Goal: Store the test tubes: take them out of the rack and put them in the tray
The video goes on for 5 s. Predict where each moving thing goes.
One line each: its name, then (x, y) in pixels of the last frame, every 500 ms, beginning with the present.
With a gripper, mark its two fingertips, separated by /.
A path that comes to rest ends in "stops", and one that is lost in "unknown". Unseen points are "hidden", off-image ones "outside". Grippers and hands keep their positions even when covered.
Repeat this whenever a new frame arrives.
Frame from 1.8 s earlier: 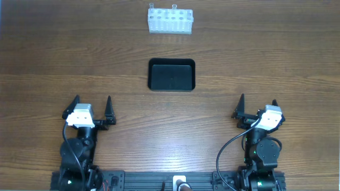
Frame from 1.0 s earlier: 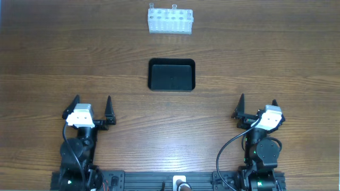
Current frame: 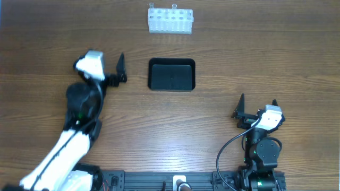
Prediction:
left gripper: (90, 49)/(123, 53) (114, 20)/(145, 22) (125, 10)/(155, 9) (131, 7)/(160, 6) (137, 6)/(161, 6) (142, 6)/(158, 6) (147, 6)/(156, 5) (149, 6)/(155, 6) (150, 6)/(156, 6) (150, 6)/(156, 6) (149, 2)/(155, 2)

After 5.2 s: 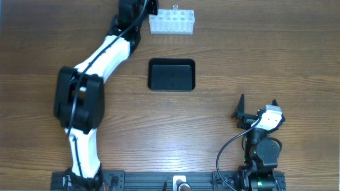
clear test tube: hidden hidden (158, 65) (156, 70) (155, 74) (156, 76) stops
left gripper: (149, 0)/(154, 0) (151, 18)/(157, 18) (155, 59)/(161, 59) (154, 63)/(159, 63) (152, 65)/(158, 66) (150, 65)/(160, 66) (144, 42)/(168, 43) (142, 19)/(174, 20) (150, 10)/(180, 10) (165, 6)/(179, 7) (170, 6)/(177, 6)

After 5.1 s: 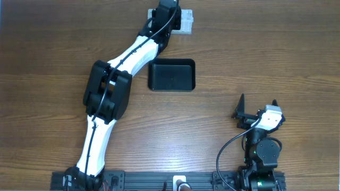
clear test tube: hidden hidden hidden hidden hidden hidden hidden (166, 33) (158, 68) (160, 72) (161, 74)
left gripper: (171, 6)/(177, 6) (171, 6)/(177, 6) (171, 6)/(177, 6) (171, 6)/(176, 6) (171, 6)/(176, 6) (171, 6)/(177, 6) (169, 0)/(175, 0) (163, 25)/(169, 26) (156, 62)/(161, 62) (157, 65)/(162, 65) (157, 66)/(163, 66)

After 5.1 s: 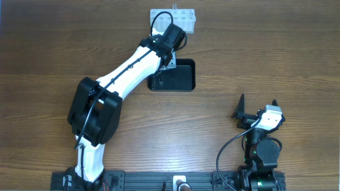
left gripper: (157, 66)/(164, 66) (151, 53)/(165, 53) (120, 3)/(157, 3) (73, 26)/(116, 27) (70, 72)/(106, 73) (74, 88)/(107, 89) (77, 94)/(108, 95) stops

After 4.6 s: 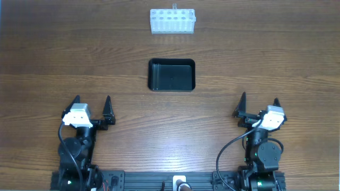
right gripper: (244, 92)/(277, 98) (244, 86)/(276, 92) (198, 58)/(231, 57) (172, 37)/(205, 34) (160, 21)/(193, 19) (151, 8)/(184, 7) (157, 7)/(187, 6) (163, 6)/(185, 6) (170, 6)/(180, 6) (172, 6)/(178, 6) (173, 4)/(179, 4)

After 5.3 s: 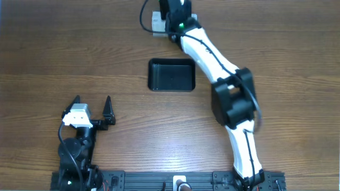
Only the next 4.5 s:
clear test tube: hidden hidden (175, 71) (172, 76) (169, 77) (164, 77) stops
right gripper: (174, 1)/(180, 1) (180, 25)/(186, 25) (172, 64)/(178, 64) (169, 68)/(175, 68) (167, 68)/(177, 68) (164, 54)/(186, 53) (171, 25)/(205, 22) (180, 12)/(213, 10) (185, 14)/(209, 13) (191, 15)/(202, 15)

